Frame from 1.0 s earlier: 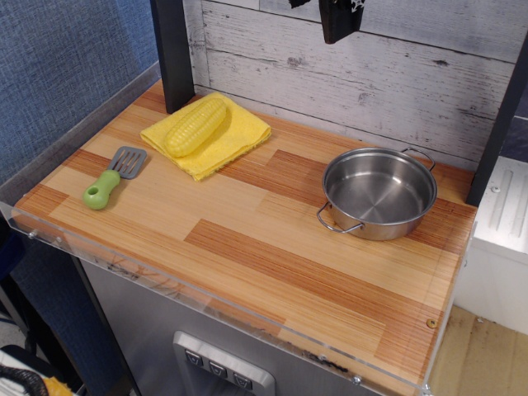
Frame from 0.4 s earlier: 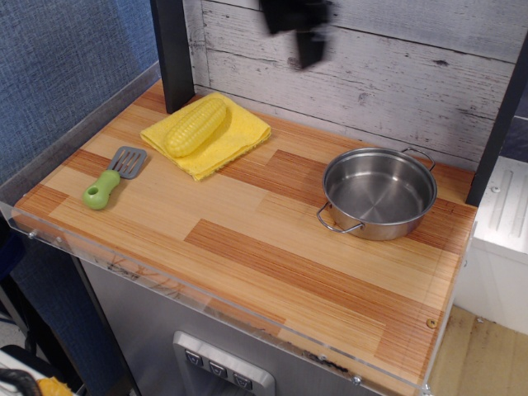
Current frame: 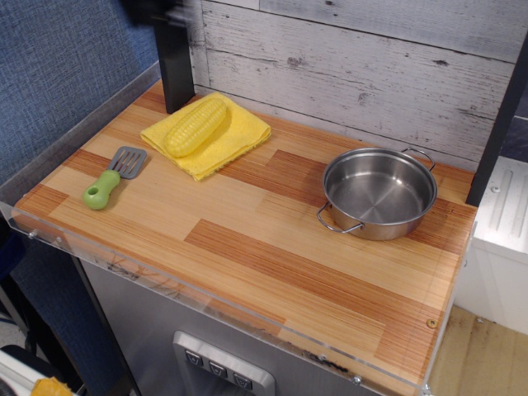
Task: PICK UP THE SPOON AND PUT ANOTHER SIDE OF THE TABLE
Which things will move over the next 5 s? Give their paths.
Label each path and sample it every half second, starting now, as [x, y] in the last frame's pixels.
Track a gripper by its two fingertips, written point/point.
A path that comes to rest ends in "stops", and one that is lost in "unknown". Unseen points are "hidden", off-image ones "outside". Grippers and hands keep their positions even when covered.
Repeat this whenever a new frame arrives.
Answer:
toy spatula with green handle: [115, 177] [115, 177] [115, 177] [115, 177] [115, 177] [115, 172] [116, 166] [128, 90] [206, 68] [282, 123] [321, 197]
black robot gripper: [173, 48]/[136, 24] [98, 124]/[57, 99] [96, 176]/[53, 153] [98, 198]/[54, 177] [104, 214]/[62, 196] [97, 208]/[69, 197] [96, 199]/[72, 191] [103, 126]/[81, 116] [172, 111]/[151, 93] [236, 164]/[218, 141] [263, 235]/[252, 208]

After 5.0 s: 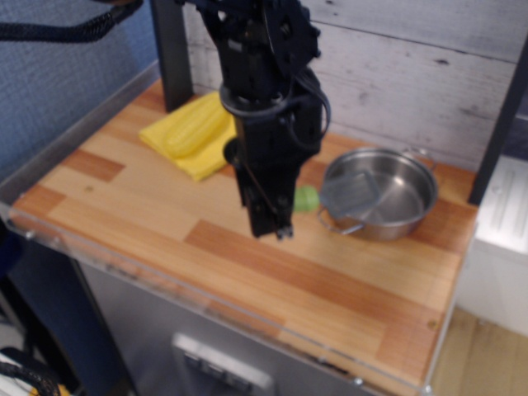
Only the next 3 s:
toy spatula with green handle: [321, 197] [321, 241] [322, 285] [323, 282] stops
black robot gripper: [263, 235]/[252, 208] [266, 272]/[256, 244] [269, 309]/[260, 280] [276, 299]/[264, 257] [284, 289]/[268, 235] [285, 199]/[263, 145] [267, 123]/[236, 70]

